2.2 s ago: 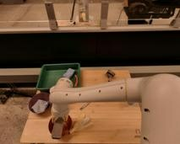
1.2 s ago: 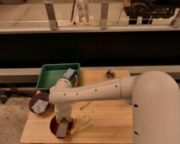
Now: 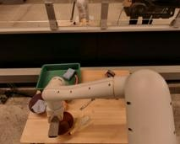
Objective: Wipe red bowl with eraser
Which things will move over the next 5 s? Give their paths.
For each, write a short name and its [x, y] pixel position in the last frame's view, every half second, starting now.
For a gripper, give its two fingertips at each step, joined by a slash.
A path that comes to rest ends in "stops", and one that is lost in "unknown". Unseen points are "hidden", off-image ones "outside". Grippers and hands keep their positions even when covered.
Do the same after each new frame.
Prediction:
grey rectangular eraser: [54, 128] [58, 129] [62, 130] [63, 127] [62, 121] [59, 121] [57, 122] [56, 127] [62, 127] [67, 125] [67, 120]
robot's right gripper: [56, 121]/[54, 121] [55, 124]/[54, 125] [62, 124]/[60, 124] [67, 120]/[65, 120] [64, 115]/[62, 115] [60, 113]/[59, 113] [57, 116]/[55, 116] [56, 119]/[55, 120] [61, 120]/[60, 120] [66, 118]/[65, 118] [68, 112]/[67, 113]

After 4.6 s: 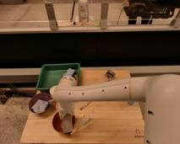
grey rectangular eraser: [67, 124] [67, 119] [62, 116] [59, 117] [57, 121] [62, 125] [66, 121] [66, 118] [60, 117] [59, 121] [64, 124]
red bowl: [64, 122] [64, 122] [64, 121] [64, 121] [64, 122] [64, 124] [64, 124] [65, 123] [67, 121] [67, 122] [68, 124]
robot's right gripper: [67, 117]/[66, 117] [67, 112]/[66, 112] [60, 109]/[59, 109] [57, 109]/[55, 109] [54, 114]/[53, 114] [59, 116]/[58, 117] [64, 114]/[63, 114] [65, 110]/[64, 110] [58, 110]/[56, 110] [56, 113]/[54, 114] [61, 116]/[60, 116]

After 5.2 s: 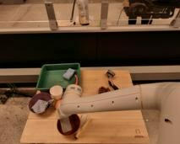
grey rectangular eraser: [66, 125] [67, 123] [67, 121] [68, 119] [66, 123] [65, 127] [67, 130] [72, 131] [75, 129] stops
red bowl: [69, 124] [69, 124] [69, 124] [69, 124] [70, 126] [71, 128] stops
robot's right gripper: [62, 116]/[61, 116] [66, 115]/[65, 116] [69, 113]/[68, 113] [65, 111]/[64, 111] [61, 115]/[60, 115] [62, 118]/[61, 119] [64, 121]/[62, 122] [70, 122]/[68, 123] [71, 122]/[70, 122] stops

